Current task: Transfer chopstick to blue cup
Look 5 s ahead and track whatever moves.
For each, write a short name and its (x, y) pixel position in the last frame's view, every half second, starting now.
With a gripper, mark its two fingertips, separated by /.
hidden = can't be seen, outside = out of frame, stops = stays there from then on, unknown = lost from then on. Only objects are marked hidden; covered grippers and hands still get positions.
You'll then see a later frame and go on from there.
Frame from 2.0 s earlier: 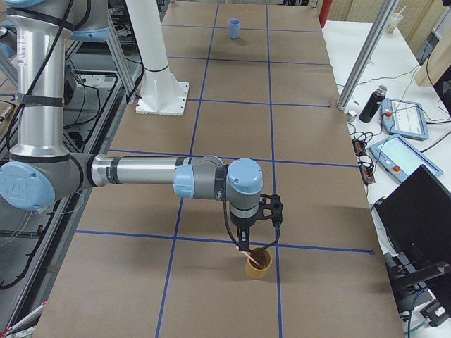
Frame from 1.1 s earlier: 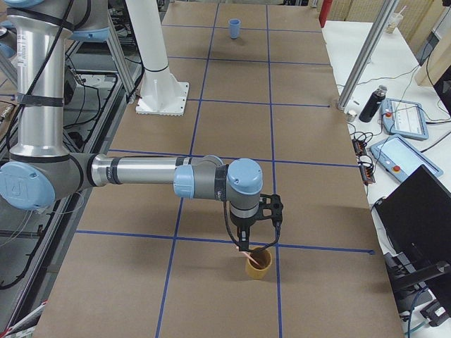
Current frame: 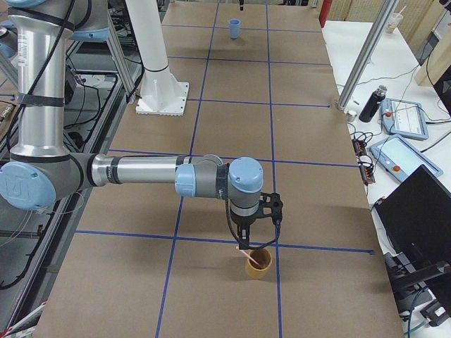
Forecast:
blue cup: (234, 29) (234, 29) (234, 29) (238, 30) (245, 31) (252, 32) (261, 53) (267, 70) (264, 80) (260, 89) (258, 94)
robot's left gripper: (240, 9)/(240, 13) (234, 16)/(234, 21) (233, 20)/(233, 24) (233, 25)/(234, 27) (234, 27)/(234, 27) (249, 30)/(250, 30) (263, 45)/(263, 45) (264, 71)/(265, 72) (260, 85)/(260, 85) (257, 88)/(257, 89) (257, 88)/(257, 89)
robot's right gripper: (243, 219)/(244, 245) (242, 219)/(243, 245) (242, 219)/(244, 245) (243, 218)/(244, 244) (242, 217)/(244, 243) (242, 218)/(244, 243) (246, 212)/(249, 237) (246, 211)/(249, 236) stops

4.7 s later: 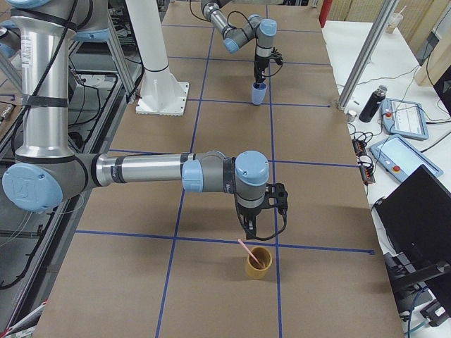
pink chopstick: (252, 255) (252, 255) (252, 255) (252, 255) (252, 255) (252, 255) (252, 255) (255, 252) (258, 250) (260, 244) (260, 230)
yellow cup: (259, 263) (259, 263) (259, 263) (259, 263) (259, 263) (259, 263) (259, 262) (261, 259) (264, 255) stops
robot's left gripper: (256, 89)/(257, 89) (258, 85)/(259, 88) (264, 61)/(269, 67) (267, 53)/(271, 59) (269, 48)/(274, 54) (268, 46)/(273, 51) stops
robot's right gripper: (247, 209)/(250, 235) (249, 208)/(252, 233) (249, 211)/(253, 236) (251, 224)/(255, 250) (258, 223)/(255, 250) (251, 226)/(244, 252) (246, 233)/(241, 246) (247, 235)/(246, 237) (249, 234)/(248, 236) (249, 231)/(248, 234) (245, 214)/(244, 216)

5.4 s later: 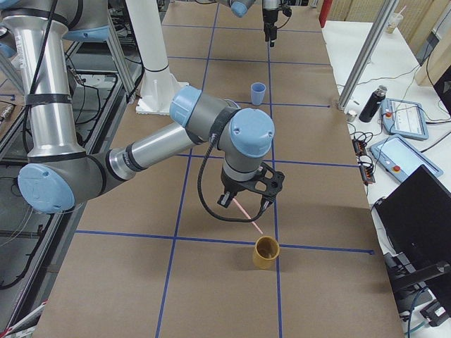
pink chopstick: (247, 215) (279, 154) (284, 111) (273, 80) (261, 63) (251, 72) (249, 79) (251, 83) stops
robot's left gripper: (267, 44)/(271, 49) (270, 35)/(273, 40) (277, 16)/(278, 22) (279, 8)/(280, 15) (279, 8)/(279, 15) (278, 9)/(279, 16) (278, 9)/(279, 16) (277, 9)/(278, 16) (277, 7)/(279, 14) (276, 1)/(277, 8) outside
robot's right gripper: (232, 195)/(230, 198) (260, 145)/(260, 147) (280, 79)/(280, 81) (266, 50)/(266, 51) (246, 51)/(245, 52) (238, 61)/(238, 62) (238, 67)/(237, 68) (244, 63)/(243, 72) (269, 68)/(267, 85) (284, 118)/(287, 137) (268, 190)/(273, 212)

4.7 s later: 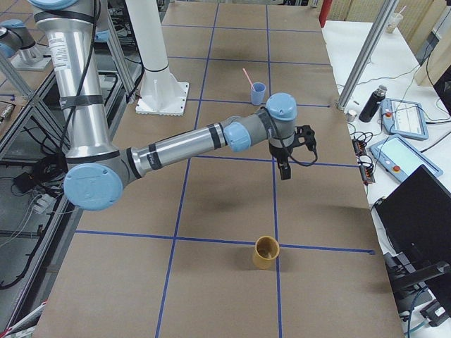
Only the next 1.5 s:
robot's left gripper: outside/(273, 2) outside stops
robot's right gripper: (278, 161)/(284, 181) (261, 202)/(264, 225) (256, 205)/(256, 230) (256, 205)/(255, 231)

